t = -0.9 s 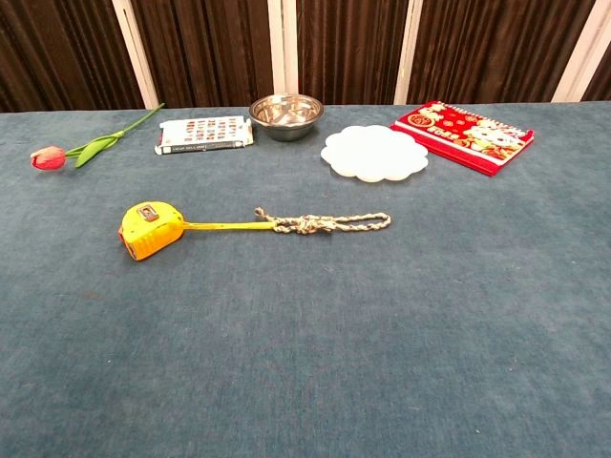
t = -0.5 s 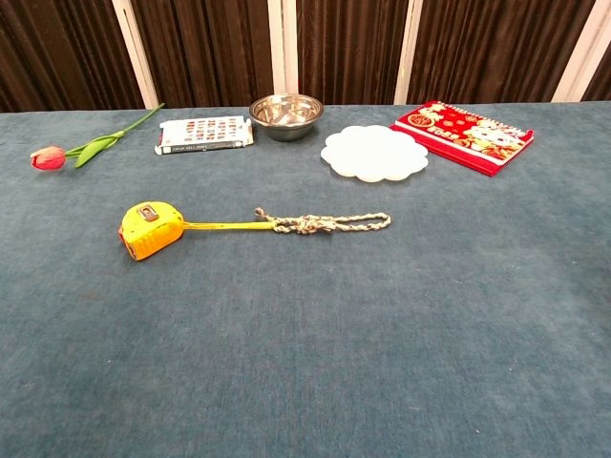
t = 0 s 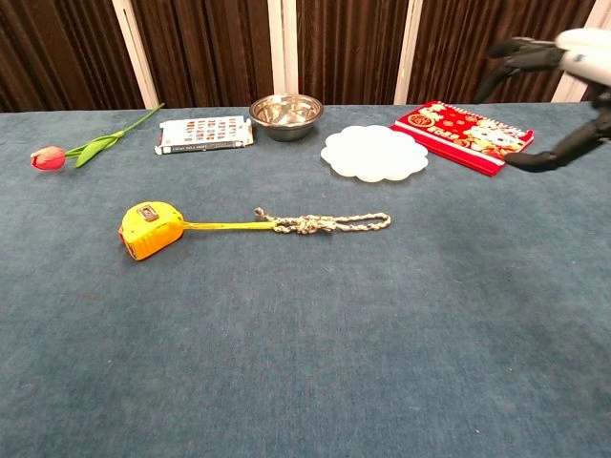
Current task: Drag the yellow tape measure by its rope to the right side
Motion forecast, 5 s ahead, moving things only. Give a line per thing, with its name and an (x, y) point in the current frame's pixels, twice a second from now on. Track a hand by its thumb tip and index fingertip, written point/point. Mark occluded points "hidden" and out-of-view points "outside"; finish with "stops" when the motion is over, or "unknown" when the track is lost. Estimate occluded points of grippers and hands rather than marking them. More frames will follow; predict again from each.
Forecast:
yellow tape measure: (152, 229) (152, 229) (152, 229) (152, 229) (152, 229) (152, 229) (152, 229) (162, 229) (203, 227) (278, 223) (378, 217)
knotted braided rope: (323, 223) (323, 223) (323, 223) (323, 223) (323, 223) (323, 223) (318, 219) (332, 200) (367, 177) (440, 151) (532, 136)
robot hand: (505, 158)/(476, 100) (409, 199)/(393, 161) (369, 228)/(363, 204) (368, 230)/(365, 211) (366, 232)/(366, 218) (368, 234)/(370, 228) (361, 224)/(365, 220) (381, 195)/(386, 190) (423, 161)/(427, 156) (493, 129)/(500, 122) outside

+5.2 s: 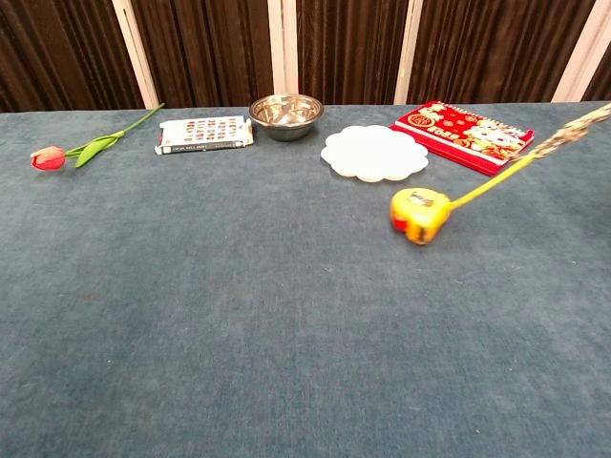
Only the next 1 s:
yellow tape measure: (420, 215) (524, 209) (549, 208)

